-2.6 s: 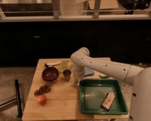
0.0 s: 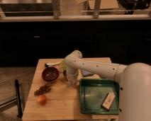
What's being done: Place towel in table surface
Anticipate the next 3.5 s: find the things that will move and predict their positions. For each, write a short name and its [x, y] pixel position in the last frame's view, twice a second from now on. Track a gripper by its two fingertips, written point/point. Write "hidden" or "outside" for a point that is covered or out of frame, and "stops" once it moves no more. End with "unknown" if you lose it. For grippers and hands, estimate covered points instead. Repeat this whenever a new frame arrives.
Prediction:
small blue-gray towel: [71, 83] [71, 83] [69, 83] [68, 86] [67, 89] [65, 92] [65, 94] [66, 95]
robot's right gripper: [72, 83]/[70, 82] [71, 83]/[69, 82] [70, 83]/[68, 82] [69, 86]/[67, 85] [68, 90]/[66, 89] [68, 93]/[60, 90] [71, 94]/[56, 88] [71, 94]/[57, 87]

